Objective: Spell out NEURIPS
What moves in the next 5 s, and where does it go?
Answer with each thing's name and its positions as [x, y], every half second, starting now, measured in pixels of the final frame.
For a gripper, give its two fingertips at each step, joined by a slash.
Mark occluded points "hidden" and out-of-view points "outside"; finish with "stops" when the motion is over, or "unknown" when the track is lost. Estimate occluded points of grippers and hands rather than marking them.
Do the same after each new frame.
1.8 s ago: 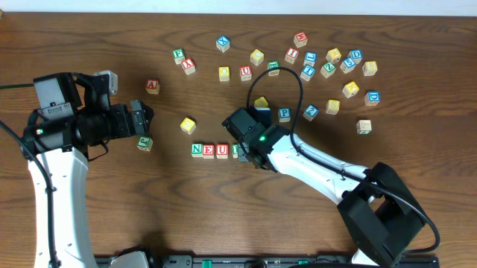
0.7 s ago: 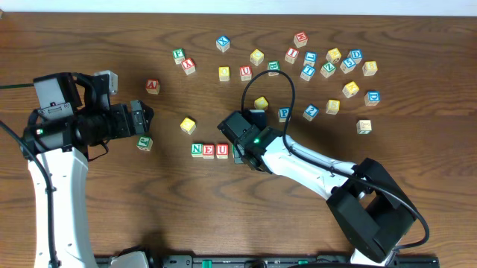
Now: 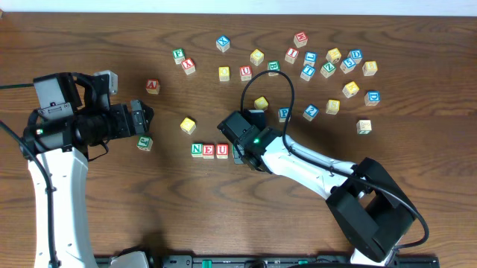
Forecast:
robot's right gripper: [247, 149]/[257, 149] [247, 149]/[257, 149] [246, 149]/[258, 149] [247, 149]/[258, 149] [247, 149]/[258, 149] [246, 148]/[258, 148] [251, 135]/[268, 134] [261, 102]/[285, 101] [281, 103]/[305, 101] [274, 118]/[293, 116] [276, 112]/[295, 111]

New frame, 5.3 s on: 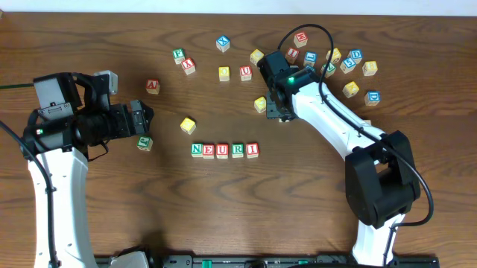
robot's right gripper: [277, 109]/[297, 109] [274, 112]/[296, 112] [283, 111]/[304, 112] [279, 111]/[301, 112] [276, 109]/[297, 109] [274, 116]/[292, 116] [274, 114]/[292, 115] [278, 114]/[290, 114] [282, 114]/[287, 114] [282, 114]/[288, 114] [284, 110]/[290, 110]

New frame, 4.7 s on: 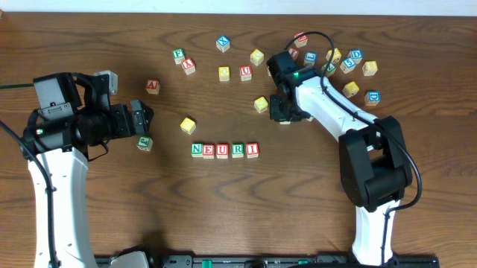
robot's right gripper: [283, 116]/[289, 116] [281, 108]/[287, 108] [259, 111]/[265, 110] [272, 142]/[279, 141] [267, 137]/[274, 136] [270, 142]/[276, 142] [268, 143]/[274, 143] [268, 145]/[274, 145] [265, 147]/[271, 147] [263, 148]/[269, 148] [261, 149]/[270, 149]

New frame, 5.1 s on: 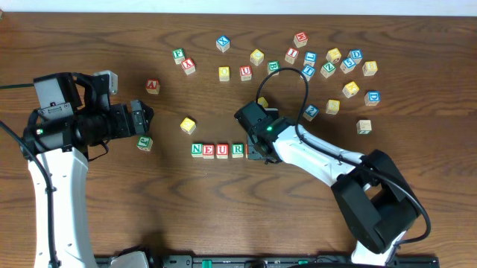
robot's right gripper: [261, 150]/[270, 150] [260, 150]/[270, 150] [261, 152]/[272, 151] [261, 152]/[273, 152] [260, 150]/[272, 150] [258, 144]/[270, 144] [259, 128]/[272, 128] [271, 96]/[290, 97] [313, 96]/[331, 100] [310, 90]/[331, 95] [331, 81]/[353, 88]

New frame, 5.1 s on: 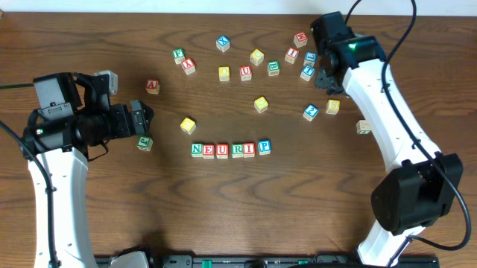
robot's right gripper: [333, 79]/[356, 86] [332, 80]/[353, 86] [325, 84]/[346, 90] [325, 87]/[346, 92] [330, 86]/[351, 93] [324, 94]/[344, 99] [322, 103]/[342, 109] [321, 102]/[341, 108] [324, 102]/[342, 108] [329, 100]/[348, 108] [327, 98]/[346, 104]

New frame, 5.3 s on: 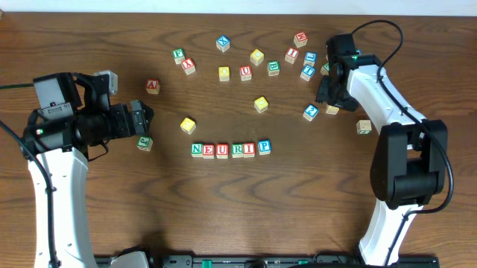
yellow letter S block: [332, 106] [332, 106] [332, 106] [330, 106] [330, 106] [333, 99] [332, 87] hidden hidden hidden hidden
robot's right gripper: [326, 98]/[345, 104] [325, 104]/[342, 109] [327, 104]/[340, 107] [330, 105]/[336, 106] [330, 105]/[336, 106] [332, 100]/[338, 102] [329, 85]/[336, 86] [307, 85]/[313, 86] [276, 98]/[283, 97] [280, 110]/[287, 109] [278, 139]/[285, 138]

